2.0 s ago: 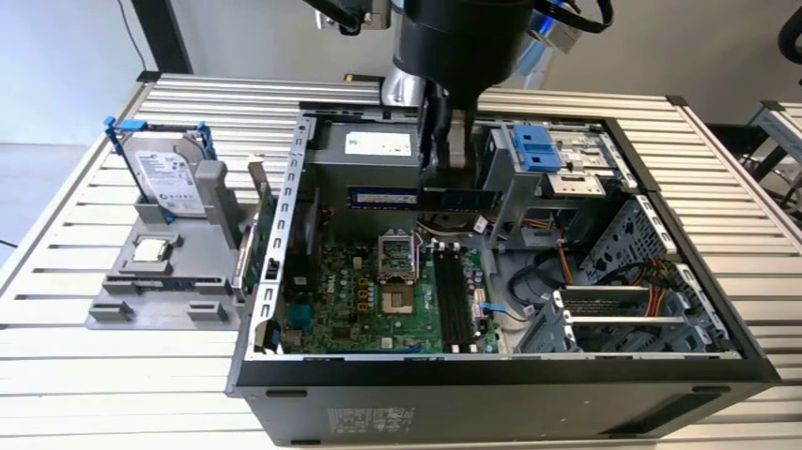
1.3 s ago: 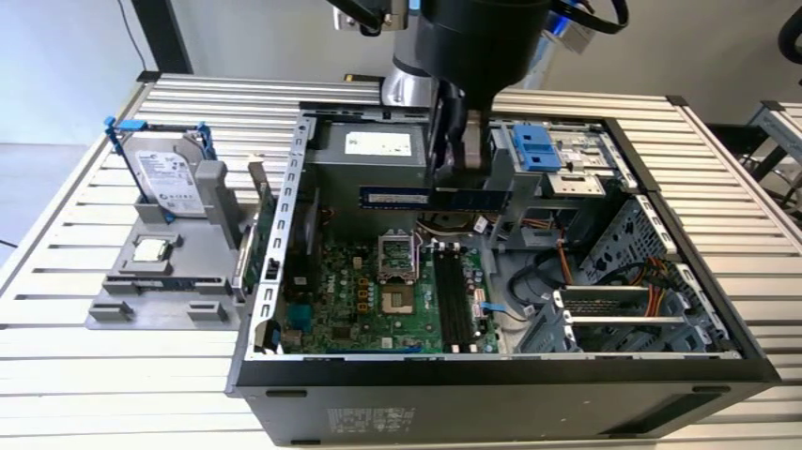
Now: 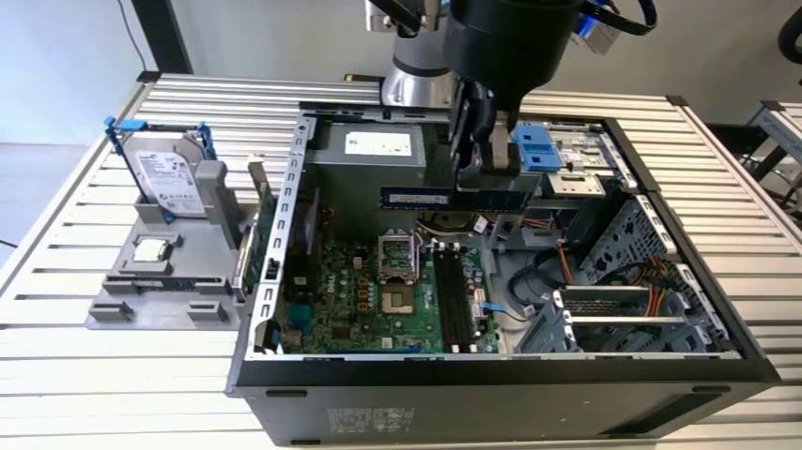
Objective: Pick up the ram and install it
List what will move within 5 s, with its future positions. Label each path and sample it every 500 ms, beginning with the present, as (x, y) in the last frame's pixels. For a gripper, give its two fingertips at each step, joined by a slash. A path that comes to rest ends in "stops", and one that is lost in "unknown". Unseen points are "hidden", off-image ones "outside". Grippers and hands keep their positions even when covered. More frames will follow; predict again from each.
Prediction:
blue RAM stick: (455, 199) (461, 200) (466, 200) (469, 200) (471, 200) (477, 200) (482, 199) (487, 197) stops
gripper: (458, 200)/(458, 200) (465, 200)/(465, 200) (471, 200)/(471, 200) (474, 200)/(474, 200) (475, 200)/(475, 200) (480, 200)/(480, 200) (486, 200)/(486, 200) (489, 197)/(489, 197) stops

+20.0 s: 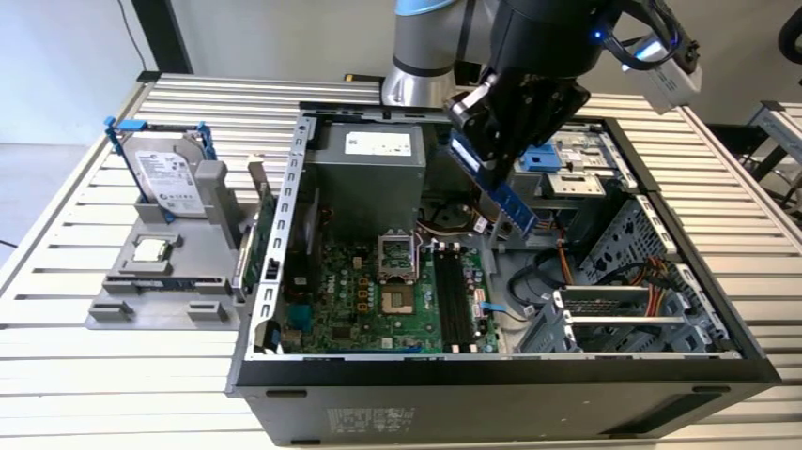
blue RAM stick: (493, 184) (493, 184) (493, 184) (493, 184) (493, 185) (493, 186) (493, 187) (492, 188) (492, 192) (491, 196) (490, 200)

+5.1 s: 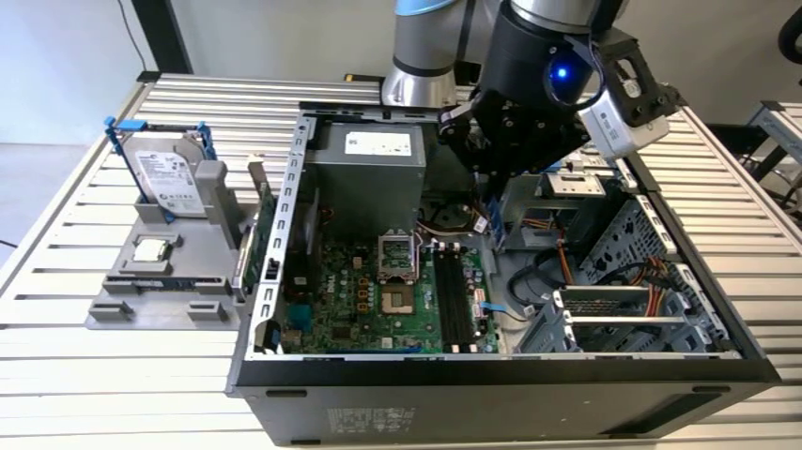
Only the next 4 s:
blue RAM stick: (490, 201) (488, 208) (487, 215) (486, 221) (485, 226) (484, 232) (484, 235) stops
gripper: (488, 196)/(488, 196) (486, 203)/(486, 203) (485, 208)/(485, 208) (484, 213)/(484, 213) (484, 218)/(484, 218) (484, 223)/(484, 223) (483, 228)/(483, 228) stops

